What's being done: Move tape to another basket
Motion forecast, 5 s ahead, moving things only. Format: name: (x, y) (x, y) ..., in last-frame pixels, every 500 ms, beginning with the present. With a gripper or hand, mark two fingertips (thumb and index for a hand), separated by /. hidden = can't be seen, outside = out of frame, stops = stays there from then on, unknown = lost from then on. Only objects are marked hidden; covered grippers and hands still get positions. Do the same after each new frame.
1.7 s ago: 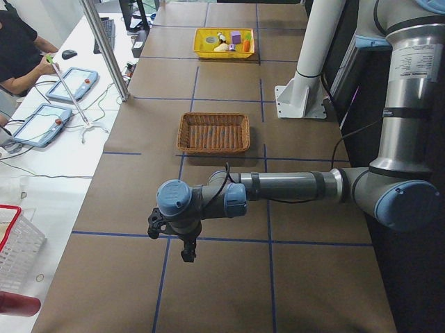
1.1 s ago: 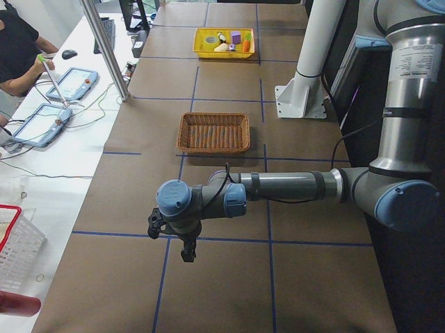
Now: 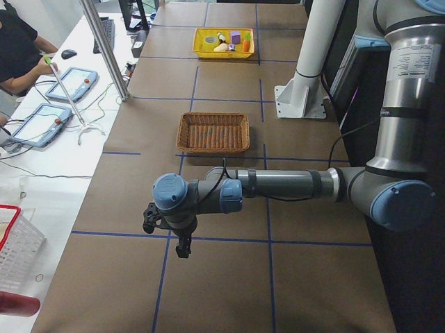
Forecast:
yellow tape roll: (211, 42) (211, 42) (211, 42) (211, 42) (211, 42) (210, 42) (208, 42) (205, 38) (202, 29) (203, 32) (206, 38)
robot's left gripper: (189, 252)/(193, 226) (188, 251)/(193, 224) (187, 249)/(192, 223) (186, 248)/(191, 222) (186, 248)/(191, 222) (183, 245)/(189, 220) (182, 244)/(188, 219) (181, 243)/(187, 218) (167, 221)/(174, 196) (173, 164)/(177, 144) (188, 134)/(189, 115)
robot's right gripper: outside (207, 10)/(206, 5) (207, 22)/(206, 17) (209, 36)/(208, 31) (211, 41)/(210, 36) (210, 43)/(210, 38) (209, 42)/(209, 40) (206, 35)/(206, 34) (203, 28)/(203, 27) (202, 34)/(203, 34) (207, 43)/(207, 44)

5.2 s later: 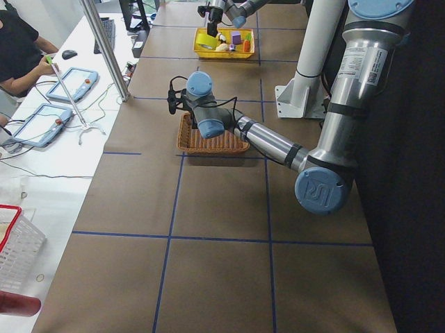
yellow tape roll: (207, 42) (221, 42) (234, 43) (241, 44) (245, 46) (248, 48) (250, 50) (250, 51) (247, 53) (242, 56) (231, 69)
hand on the left: (49, 58)/(56, 65) (49, 58)/(56, 65) (49, 58)/(56, 65) (55, 55)/(63, 61) (64, 52)/(71, 56) (68, 50)/(76, 52) stops
robot's left gripper: (194, 125)/(193, 105) (208, 103)/(205, 83) (224, 80)/(219, 61) (240, 63)/(234, 46) (246, 55)/(240, 38) (247, 51)/(241, 35) (249, 51)/(243, 34) (249, 50)/(243, 35) (248, 43)/(246, 40) (243, 46)/(242, 42) (227, 63)/(225, 59)
robot's right gripper: (209, 45)/(210, 46) (218, 44)/(219, 46) (235, 48)/(236, 51) (243, 51)/(244, 54) (246, 52)/(246, 55) (250, 55)/(250, 58) (252, 57)/(252, 60) (252, 57)/(252, 60) (251, 52)/(252, 62) (249, 48)/(251, 61) (231, 43)/(233, 54)

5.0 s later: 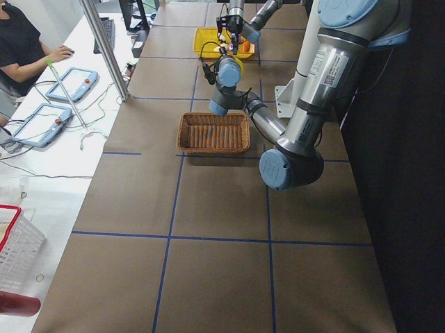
yellow tape roll: (232, 68) (223, 88) (218, 108) (215, 122) (214, 133) stops
robot's left gripper: (227, 62)/(226, 58) (220, 83)/(219, 79) (217, 103)/(216, 99) (218, 122)/(218, 119) (218, 129)/(218, 124) (212, 125)/(214, 112) (197, 124)/(201, 110) (185, 153)/(192, 135) (184, 197)/(192, 175) (189, 225)/(197, 201) (193, 234)/(200, 210)
robot's right gripper: (233, 43)/(234, 54) (214, 40)/(214, 46) (204, 41)/(204, 40) (203, 30)/(201, 24) (203, 23)/(201, 17) (204, 19)/(201, 13) (206, 11)/(203, 5) (216, 4)/outside outside outside outside

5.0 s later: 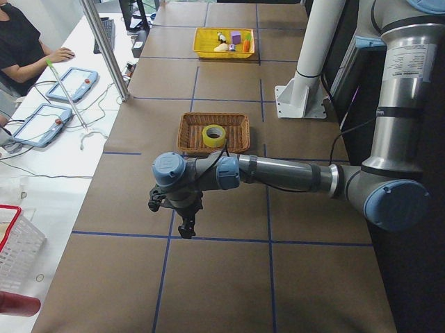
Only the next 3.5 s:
robot's left gripper: (193, 234)/(200, 210) (194, 236)/(201, 212) (195, 244)/(200, 218) (198, 258)/(202, 231) stops

